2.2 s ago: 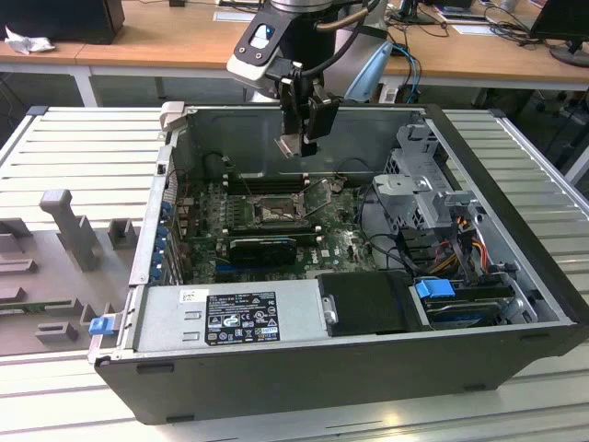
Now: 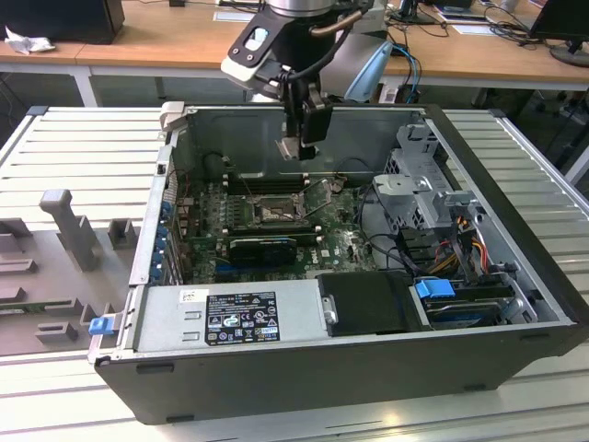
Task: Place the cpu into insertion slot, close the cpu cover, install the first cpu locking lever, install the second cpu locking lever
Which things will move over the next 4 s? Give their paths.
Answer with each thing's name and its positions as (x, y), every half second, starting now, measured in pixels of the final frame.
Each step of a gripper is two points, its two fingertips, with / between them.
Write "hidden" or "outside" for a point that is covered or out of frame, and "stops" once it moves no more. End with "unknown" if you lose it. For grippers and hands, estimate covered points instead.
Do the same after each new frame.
silver cpu chip: (296, 146) (297, 153) (297, 160) (296, 167) (293, 173) (290, 179) (288, 184) (286, 188) (283, 193)
gripper: (305, 159)/(295, 140) (303, 164)/(297, 145) (302, 171)/(296, 151) (300, 180)/(296, 160) (299, 185)/(295, 165) (293, 191)/(290, 172) (291, 197)/(287, 178) (288, 202)/(284, 183) (284, 205)/(281, 186)

